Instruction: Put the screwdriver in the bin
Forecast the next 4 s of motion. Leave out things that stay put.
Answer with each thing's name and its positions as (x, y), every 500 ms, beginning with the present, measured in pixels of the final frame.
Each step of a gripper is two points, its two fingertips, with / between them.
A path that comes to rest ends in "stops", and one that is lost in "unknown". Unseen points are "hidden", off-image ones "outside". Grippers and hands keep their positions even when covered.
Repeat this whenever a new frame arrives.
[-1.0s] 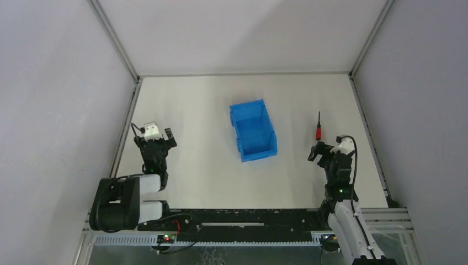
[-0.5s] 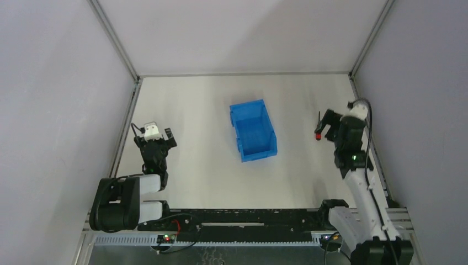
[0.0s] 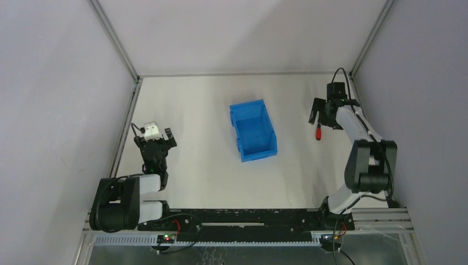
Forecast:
red-handled screwdriver: (319, 128) (319, 128) (317, 125) (296, 106) (261, 111) (250, 133) stops
right gripper: (311, 123)/(321, 124) (311, 135)/(323, 137) (314, 132)/(320, 133) (295, 117)/(300, 118) (263, 123)/(269, 122) (252, 139)/(258, 136) (252, 131)/(262, 129) (283, 113)/(293, 112) (314, 104)/(325, 105)

